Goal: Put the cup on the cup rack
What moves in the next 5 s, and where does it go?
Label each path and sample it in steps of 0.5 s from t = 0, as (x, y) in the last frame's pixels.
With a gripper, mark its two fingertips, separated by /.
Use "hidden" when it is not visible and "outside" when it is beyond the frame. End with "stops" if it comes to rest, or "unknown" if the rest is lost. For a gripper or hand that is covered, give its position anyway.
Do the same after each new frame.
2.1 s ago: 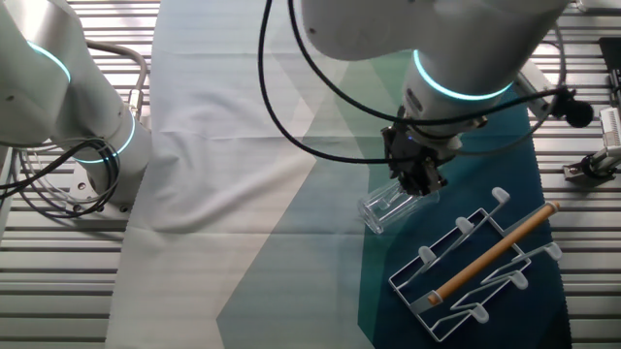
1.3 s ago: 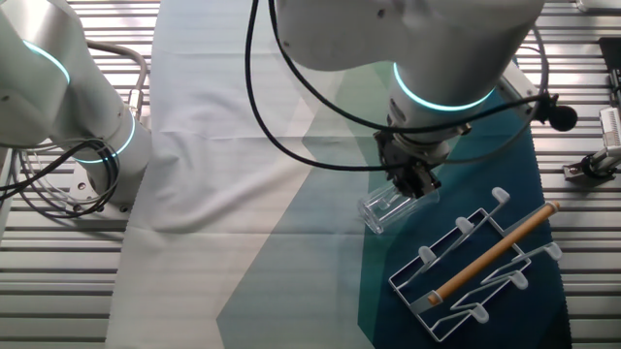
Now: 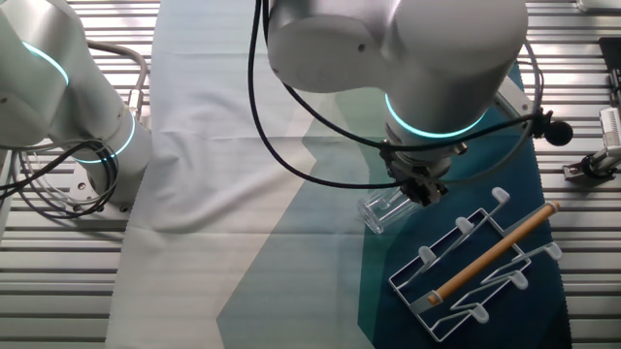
gripper: (402, 183)/(409, 192) (401, 183)/(408, 192) (400, 184)/(406, 193) (398, 183)/(409, 197) (390, 182)/(403, 199) (392, 185)/(405, 202) (391, 185)/(405, 202) (393, 187)/(406, 204) (394, 188)/(408, 205) stops

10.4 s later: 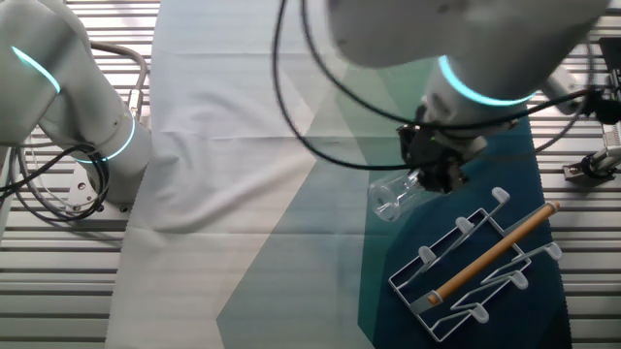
clear glass mug: (407, 191) (408, 191) (406, 187) (403, 180) (409, 173) (414, 169) stops
gripper: (414, 176)/(419, 183) (416, 175)/(421, 183) (415, 170)/(420, 177) (413, 162)/(419, 169) (422, 149)/(428, 157) (428, 146)/(434, 153) stops

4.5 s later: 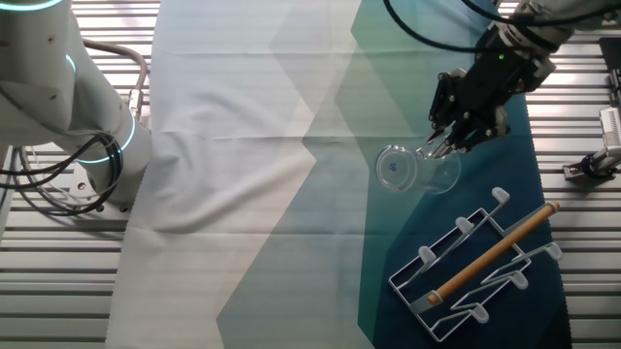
clear glass mug: (417, 168) (416, 169) (415, 170) (416, 168) (416, 168) (409, 181) (408, 186) (411, 189) (410, 195) (415, 200) (417, 205)
gripper: (431, 145)/(437, 152) (431, 145)/(437, 151) (430, 146)/(436, 153) (432, 146)/(438, 153) (432, 142)/(438, 150) (426, 154)/(433, 162) (426, 158)/(433, 166) (422, 162)/(429, 170) (427, 166)/(435, 174) (430, 170)/(438, 178) (431, 174)/(439, 182)

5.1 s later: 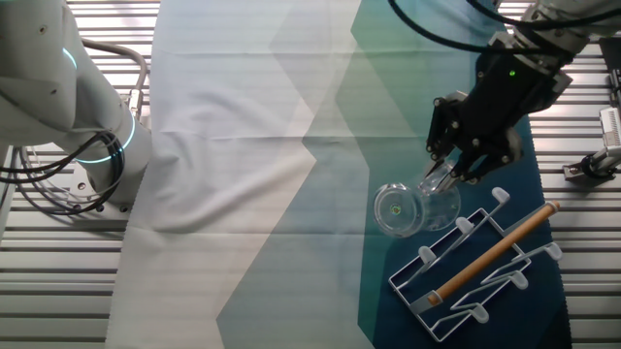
clear glass mug: (417, 207) (420, 205) (419, 206) (419, 204) (418, 203) (420, 207) (422, 214) (418, 220) (411, 224) (406, 228) (401, 231)
gripper: (431, 176)/(439, 183) (435, 174)/(443, 182) (433, 175)/(441, 182) (434, 174)/(441, 182) (433, 174)/(440, 182) (436, 177)/(443, 185) (440, 186)/(447, 194) (435, 194)/(442, 203) (430, 191)/(437, 199) (422, 193)/(430, 202) (417, 203)/(425, 211)

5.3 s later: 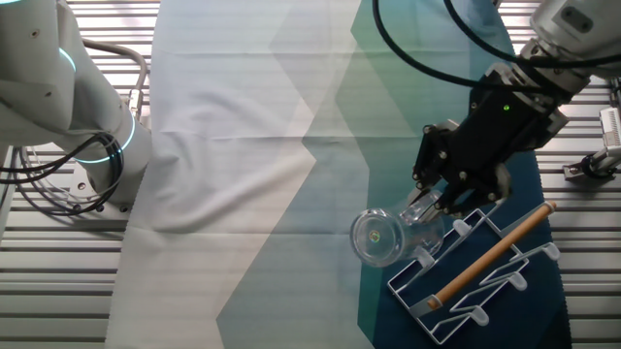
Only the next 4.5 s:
clear glass mug: (398, 233) (402, 241) (406, 248) (410, 253) (415, 259) (419, 262) (422, 264) (424, 266) stops
gripper: (415, 204)/(422, 213) (419, 214)/(427, 222) (422, 219)/(430, 228) (426, 224)/(434, 232) (431, 231)/(439, 239) (435, 236)/(443, 244) (439, 237)/(448, 245) (441, 240)/(449, 248) (443, 243)/(451, 251) (443, 245)/(451, 253)

